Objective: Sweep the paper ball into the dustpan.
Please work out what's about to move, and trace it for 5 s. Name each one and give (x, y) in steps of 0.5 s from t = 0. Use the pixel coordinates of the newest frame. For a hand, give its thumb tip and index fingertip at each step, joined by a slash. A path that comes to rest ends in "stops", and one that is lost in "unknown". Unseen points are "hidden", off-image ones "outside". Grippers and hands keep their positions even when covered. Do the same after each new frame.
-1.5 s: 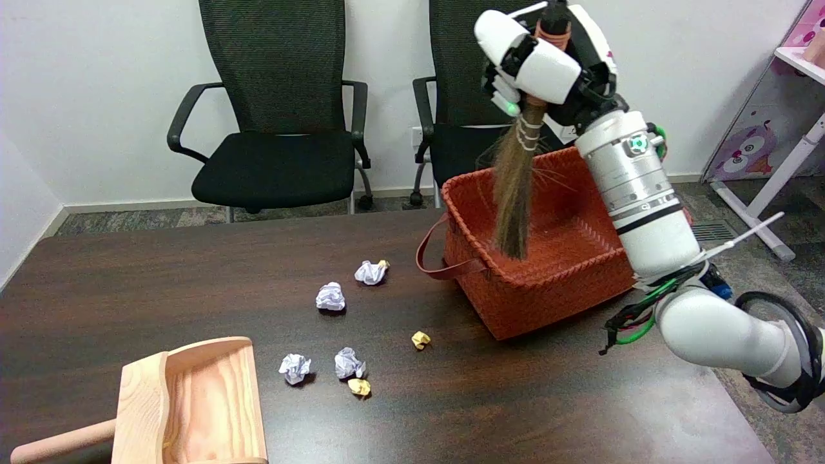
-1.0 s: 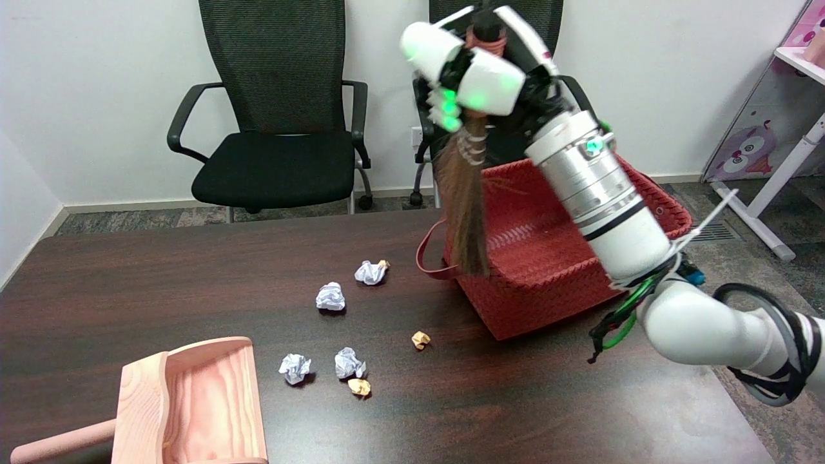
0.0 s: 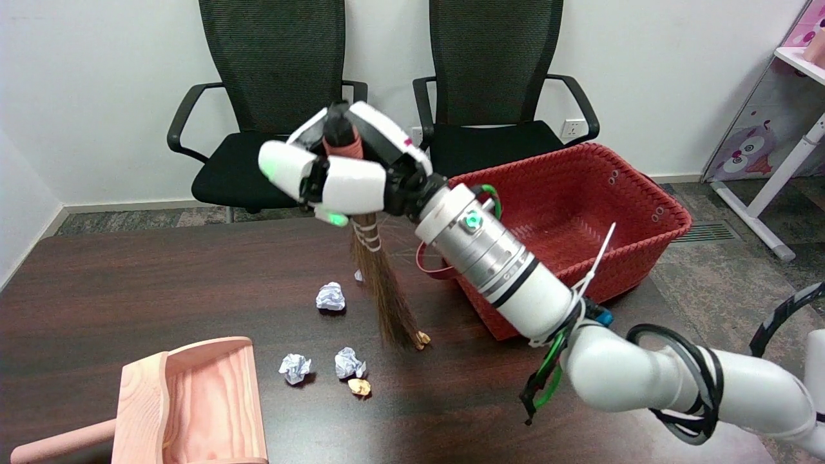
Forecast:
straw hand broom: (370, 233) (372, 259) (373, 284) (374, 309) (370, 348) (361, 339) (349, 318) (354, 297) (371, 284) (368, 292) (340, 322)
white paper ball: (349, 363) (349, 363) (349, 363) (349, 363) (349, 363) (349, 363) (340, 362) (329, 361) stops
yellow paper ball: (420, 340) hidden hidden hidden hidden hidden hidden hidden (348, 357) stops
five-fingered robot hand: (268, 164)/(325, 202) (269, 226)/(317, 254) (270, 288)/(310, 307) (271, 326)/(309, 340) (271, 311)/(309, 326) (273, 276)/(317, 303) (276, 238)/(319, 277) (287, 215)/(326, 258) (293, 212)/(340, 253) (273, 233)/(324, 269) (233, 279)/(282, 311)

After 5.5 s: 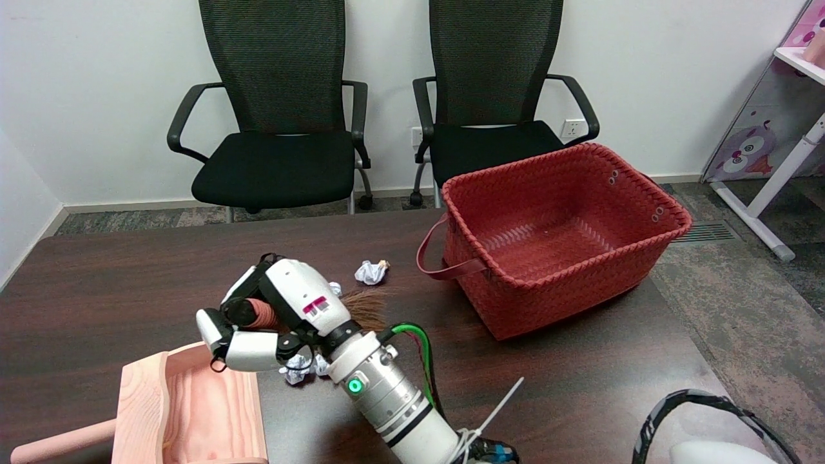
straw hand broom: (313, 327) (303, 354) (299, 365) (278, 334) (277, 302) (291, 286) (311, 284) (330, 283) (318, 294) (294, 313) (267, 335)
white paper ball: (295, 369) (293, 371) (276, 372) (259, 374) hidden (260, 372) (260, 372) (260, 372) (260, 372) (260, 372) (249, 380)
white paper ball: (329, 361) hidden (299, 379) (275, 396) (277, 396) (277, 396) (277, 396) (277, 396) (277, 396) (277, 396) (260, 405)
five-fingered robot hand: (204, 317)/(249, 344) (198, 326)/(245, 347) (195, 311)/(242, 339) (210, 246)/(249, 291) (281, 184)/(295, 242) (287, 169)/(308, 229) (268, 188)/(302, 239) (248, 208)/(295, 248) (212, 235)/(265, 268) (181, 275)/(233, 300) (152, 298)/(203, 322)

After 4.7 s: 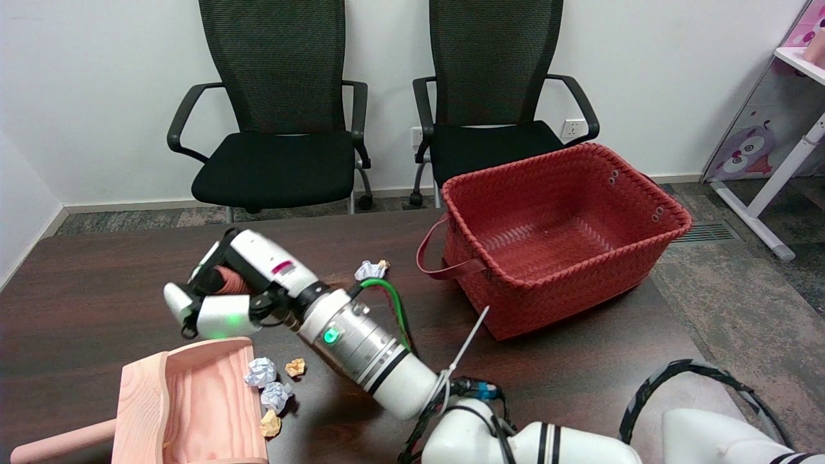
straw hand broom: (284, 322) (256, 344) (229, 365) (201, 387) (189, 346) (233, 297) (295, 258) (334, 224) (364, 197) (378, 198) (371, 227)
white paper ball: (260, 372) (241, 385) (221, 397) (201, 409) hidden (193, 410) stops
white paper ball: (277, 396) (248, 411) (220, 426) (191, 441) (184, 448) stops
yellow paper ball: (295, 369) hidden hidden hidden (218, 415) hidden (218, 415) stops
yellow paper ball: (269, 424) hidden hidden hidden (219, 443) stops
five-fingered robot hand: (171, 293)/(222, 314) (138, 302)/(191, 327) (105, 311)/(161, 339) (72, 320)/(130, 352) (103, 237)/(153, 291) (180, 175)/(216, 231) (253, 144)/(284, 199) (296, 122)/(322, 171) (318, 108)/(344, 149) (316, 127)/(346, 157) (294, 174)/(329, 196)

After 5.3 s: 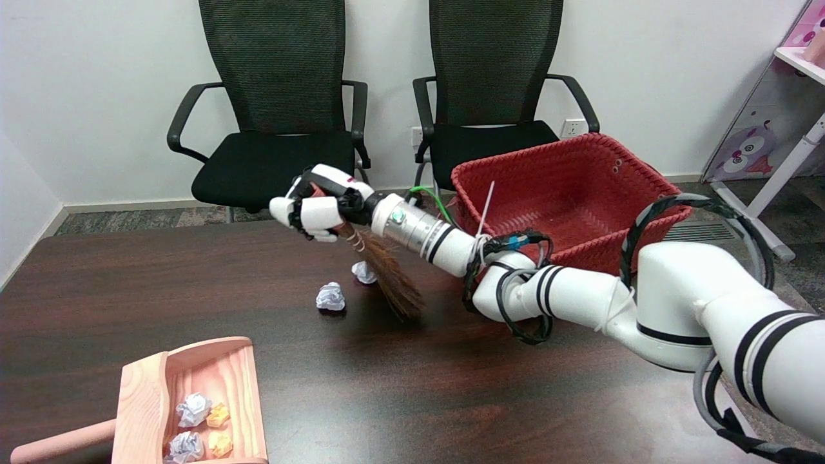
straw hand broom: (361, 249) (342, 268) (331, 282) (327, 281) (331, 258) (344, 219) (335, 213) (316, 235) (297, 265) (281, 304) (269, 341)
white paper ball: (330, 298) (325, 303) (299, 325) (278, 341) (277, 342) (277, 342) (277, 342) (277, 342) (277, 342) (274, 344) (259, 357)
white paper ball: (365, 272) (339, 290) (318, 317) (304, 338) (305, 340) (305, 340) (305, 340) (305, 340) (305, 340) (302, 344) (282, 363)
yellow paper ball: hidden hidden hidden hidden hidden (327, 338) (327, 338) (327, 338) (327, 338) (326, 341) (321, 358)
five-fingered robot hand: (276, 208)/(313, 226) (247, 228)/(289, 245) (245, 222)/(286, 247) (273, 185)/(305, 225) (320, 125)/(340, 178) (343, 92)/(358, 148) (277, 125)/(313, 168) (226, 181)/(271, 212) (187, 240)/(236, 258) (169, 293)/(217, 301) (164, 305)/(211, 320)

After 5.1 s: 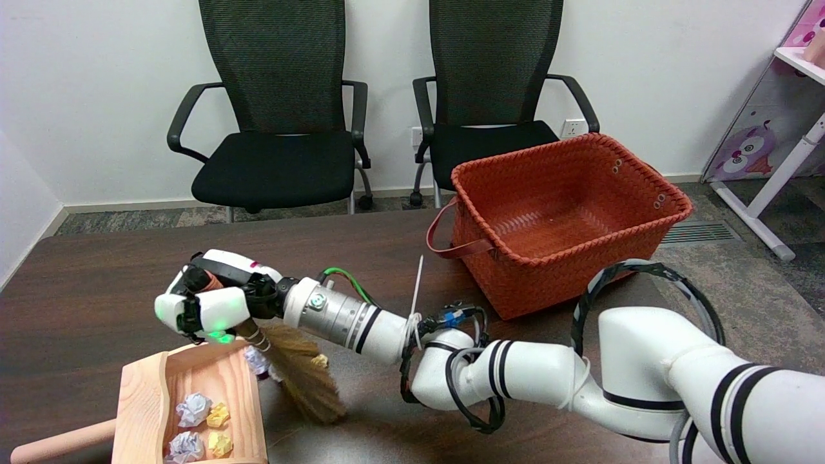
straw hand broom: (267, 348) (239, 352) (219, 303) (246, 263) (286, 247) (311, 269) (294, 321) (259, 349) (240, 365) (226, 381) (212, 394)
white paper ball: (193, 410) (178, 415) stops
white paper ball: (256, 360) (204, 406) (206, 405) (209, 403) (209, 403) (209, 403) (209, 403) (209, 403) hidden hidden hidden
white paper ball: (278, 367) (215, 433) stops
yellow paper ball: (218, 415) (186, 434) stops
yellow paper ball: (219, 443) (206, 459) stops
yellow paper ball: (320, 361) hidden (269, 414) (269, 414) (269, 414) (269, 414) (269, 414) hidden hidden hidden hidden
five-fingered robot hand: (162, 308)/(210, 324) (169, 251)/(204, 289) (217, 162)/(232, 214) (279, 111)/(281, 170) (293, 120)/(300, 175) (268, 182)/(288, 223) (196, 269)/(231, 286) (123, 357)/(167, 365) (100, 381)/(145, 389) (90, 389)/(134, 398) (85, 383)/(127, 397)

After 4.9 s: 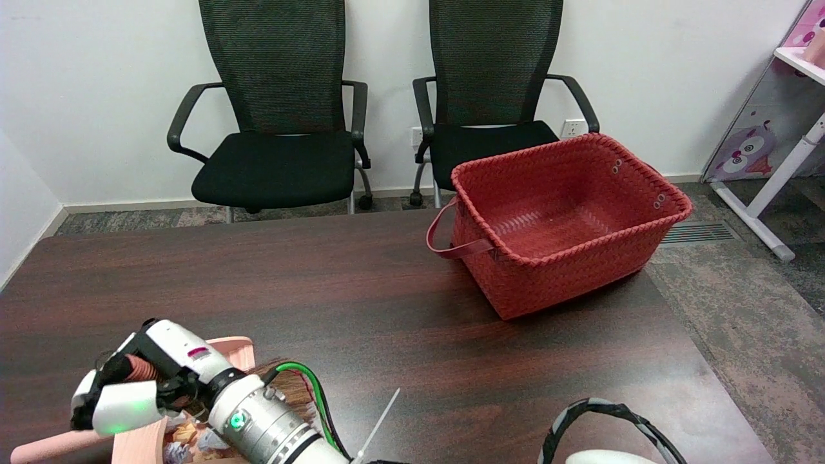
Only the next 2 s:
straw hand broom: (215, 393) (201, 398) (201, 370) (247, 326) (275, 300)
white paper ball: hidden hidden (191, 402) (200, 394) (205, 389)
five-fingered robot hand: (81, 396)/(125, 405) (98, 330)/(137, 365) (128, 276)/(157, 317) (186, 231)/(210, 273) (220, 204)/(242, 246)

